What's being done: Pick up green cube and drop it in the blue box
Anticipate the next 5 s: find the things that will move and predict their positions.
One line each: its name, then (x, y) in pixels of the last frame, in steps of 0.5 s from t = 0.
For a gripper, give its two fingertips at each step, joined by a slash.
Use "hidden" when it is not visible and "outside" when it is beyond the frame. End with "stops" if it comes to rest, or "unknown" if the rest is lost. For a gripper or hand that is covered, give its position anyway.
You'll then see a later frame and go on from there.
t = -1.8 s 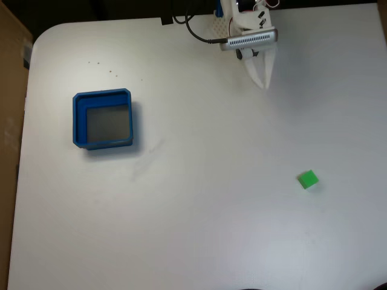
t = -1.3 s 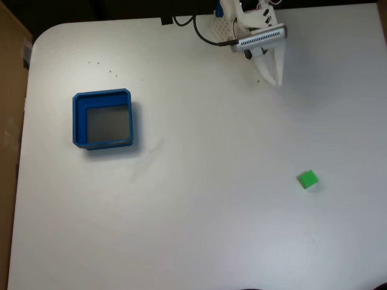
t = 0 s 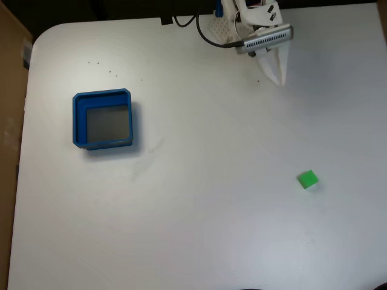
gripper: (283, 85)/(283, 85) (293, 91)/(293, 91) (306, 96)/(303, 97) (316, 116)/(303, 121) (315, 127)/(302, 134) (321, 155)/(301, 165) (313, 158)/(294, 169) (315, 166)/(296, 177) (323, 171)/(305, 183) (322, 174)/(306, 186) (321, 175)/(305, 188)

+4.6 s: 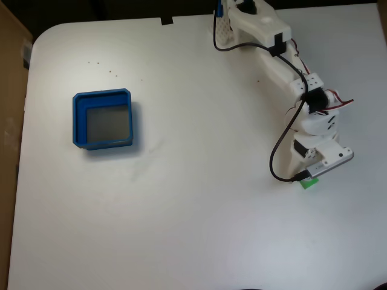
gripper: (321, 174)/(305, 186) (319, 176)/(304, 188) (320, 177)/(304, 189) (319, 177)/(304, 189) (323, 176)/(309, 189) (326, 175)/(311, 188) (325, 175)/(311, 188) (322, 180)/(306, 192) (318, 180)/(302, 193) (318, 181)/(305, 191) (314, 182)/(308, 186)

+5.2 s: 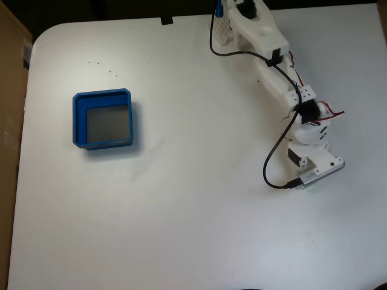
green cube: hidden (314, 179) hidden (249, 144) (202, 141) (141, 115) (105, 104) (97, 115) (96, 116) (95, 115) (93, 115)
gripper: (314, 182)/(308, 186) (321, 181)/(315, 185) (315, 154)/(308, 159) (260, 149)/(252, 151) (212, 147)/(203, 146) (149, 124)/(141, 121) (108, 112)/(101, 106) (100, 125)/(93, 120) (98, 124)/(92, 118) stops

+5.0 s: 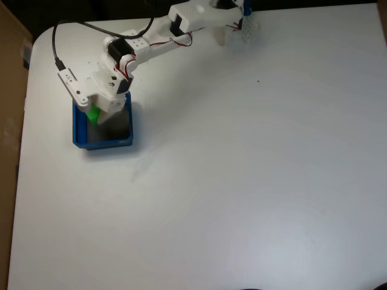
green cube: (93, 115) (94, 120) (97, 135) stops
gripper: (96, 125)/(90, 120) (96, 125)/(90, 120) (96, 125)/(84, 115) (96, 125)/(84, 115) (96, 124)/(84, 114) (108, 114)/(96, 104) (120, 97)/(108, 87) (122, 91)/(109, 80) (153, 81)/(140, 71) (171, 69)/(158, 59) (177, 73)/(165, 63)

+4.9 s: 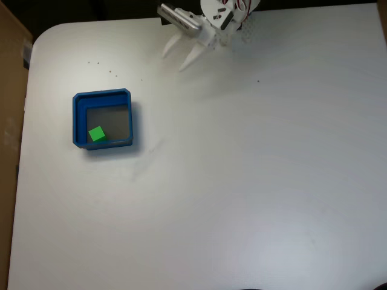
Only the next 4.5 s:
gripper: (176, 70)/(163, 60) (191, 84)/(178, 77) (211, 91)/(209, 90) (247, 94)/(246, 94) (256, 93)/(255, 93) stops

